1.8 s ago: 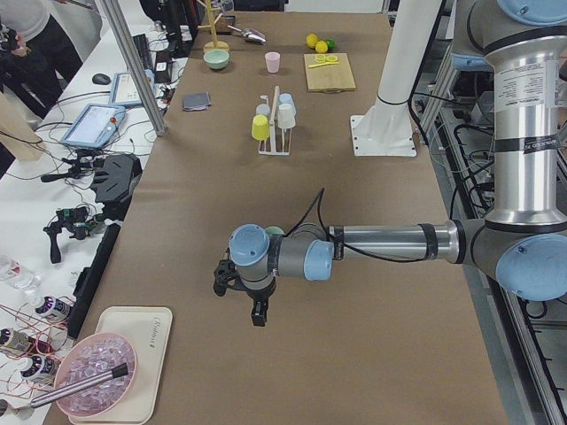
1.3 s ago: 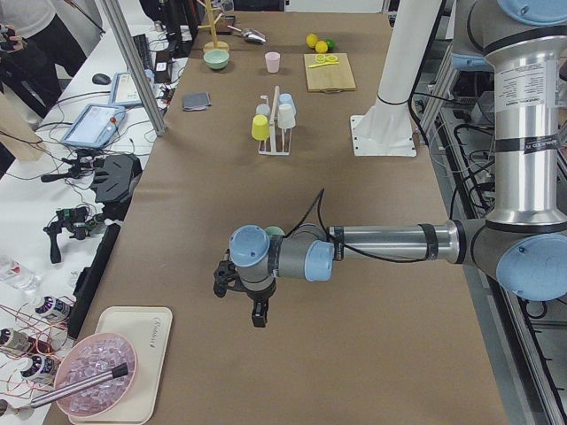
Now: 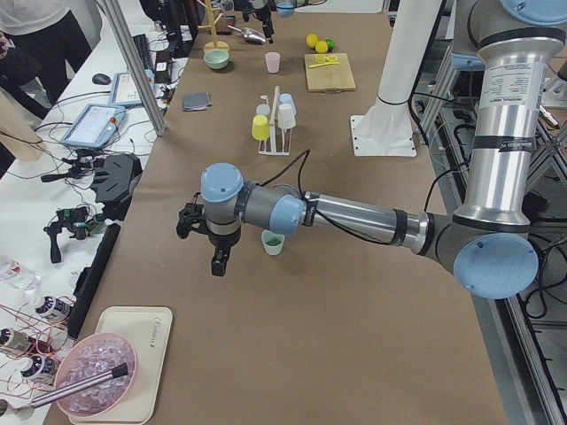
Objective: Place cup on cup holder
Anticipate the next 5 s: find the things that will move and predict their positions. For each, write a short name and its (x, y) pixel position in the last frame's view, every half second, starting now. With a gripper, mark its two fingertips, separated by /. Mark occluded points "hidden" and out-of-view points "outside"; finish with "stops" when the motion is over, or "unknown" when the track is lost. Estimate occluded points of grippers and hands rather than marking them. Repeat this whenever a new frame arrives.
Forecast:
robot's left gripper: (222, 274)/(231, 245) (197, 236)/(205, 213) (207, 231)/(212, 210) (223, 238)/(231, 218) (231, 242)/(238, 222) (242, 246)/(250, 226) (249, 246)/(256, 227) (255, 246)/(261, 226) (260, 249)/(267, 229) (266, 252)/(272, 233) (274, 254)/(279, 239)
robot's right gripper: (272, 42)/(273, 34) (264, 50)/(265, 42) (259, 52)/(260, 43) (256, 58)/(257, 49) (260, 64)/(259, 55) (261, 67)/(261, 58) (266, 67)/(266, 58) (271, 68)/(270, 59) (275, 69)/(274, 61) (277, 68)/(276, 61) (272, 66)/(271, 60)

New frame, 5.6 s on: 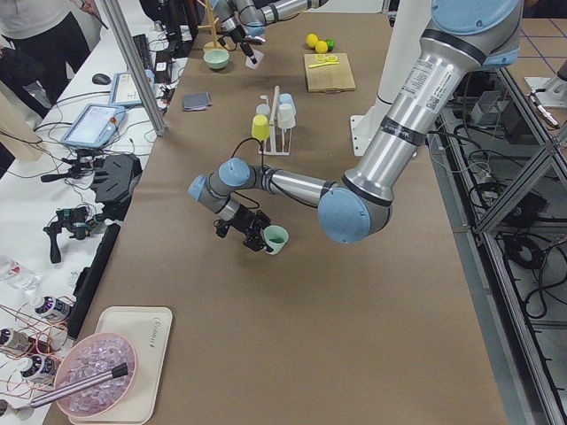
light green cup: (275, 239) (250, 221) (225, 204) (203, 176) (184, 138) (201, 104) (235, 91) (262, 84) (270, 93) (278, 102) (281, 106)
pink cup: (254, 58) (254, 51) (254, 44) (259, 38) (268, 32) (273, 31) (272, 32) (270, 35) (266, 42) (262, 50) (260, 57)
robot's left gripper: (272, 250)/(276, 236) (245, 235)/(248, 218) (214, 220)/(218, 204) (189, 192)/(193, 175) (177, 147)/(186, 130) (197, 108)/(209, 93) (231, 83)/(244, 70) (258, 93)/(270, 81) (269, 104)/(281, 92) (272, 110)/(284, 98) (275, 112)/(287, 101)
robot's right gripper: (256, 64)/(254, 63) (250, 58)/(245, 61) (252, 49)/(244, 56) (267, 38)/(257, 46) (277, 32)/(265, 41) (282, 28)/(270, 36) (280, 28)/(268, 33) (277, 33)/(264, 36) (273, 42)/(260, 44) (271, 48)/(258, 50) (267, 54)/(254, 57)

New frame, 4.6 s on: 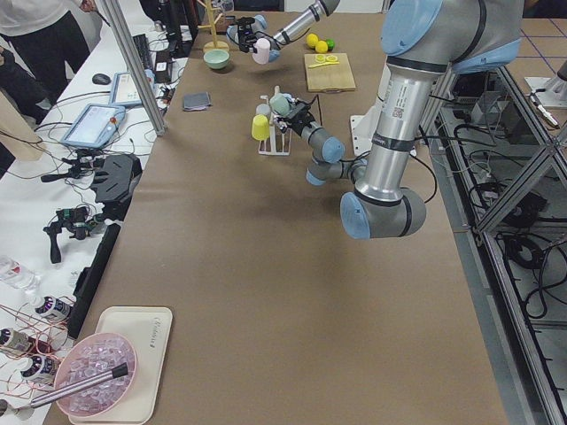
light green cup: (280, 104) (282, 106) (283, 108) (284, 113) (285, 118) (285, 122) stops
pink cup: (261, 51) (259, 59) (257, 66) (258, 72) (261, 78) (264, 83) (264, 92) (263, 102) stops
robot's left gripper: (273, 110)/(285, 99) (275, 113)/(287, 102) (275, 114)/(287, 103) (275, 114)/(287, 103) (274, 116)/(286, 105) (270, 117)/(286, 102) (249, 121)/(264, 106) (202, 144)/(216, 130) (173, 198)/(185, 180) (180, 255)/(186, 232) (182, 285)/(187, 258)
robot's right gripper: (270, 49)/(257, 51) (266, 56)/(253, 59) (264, 64)/(251, 67) (267, 70)/(254, 74) (272, 78)/(259, 82) (274, 83)/(262, 87) (275, 82)/(258, 88) (268, 72)/(251, 78) (277, 52)/(260, 59) (285, 29)/(269, 38) (285, 13)/(271, 26)

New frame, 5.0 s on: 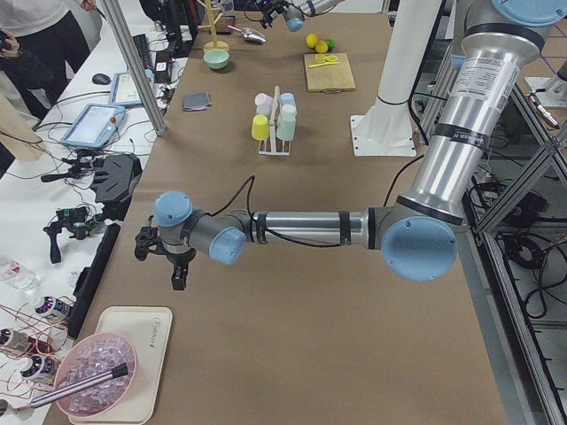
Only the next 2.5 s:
robot's left gripper: (183, 286)/(188, 258) (211, 303)/(216, 274) (231, 310)/(239, 281) (233, 301)/(240, 272) stops
robot's right gripper: (285, 12)/(271, 25) (273, 9)/(267, 26) (274, 32)/(276, 42) (289, 38)/(293, 41) (297, 28)/(297, 27) (296, 25)/(292, 21)

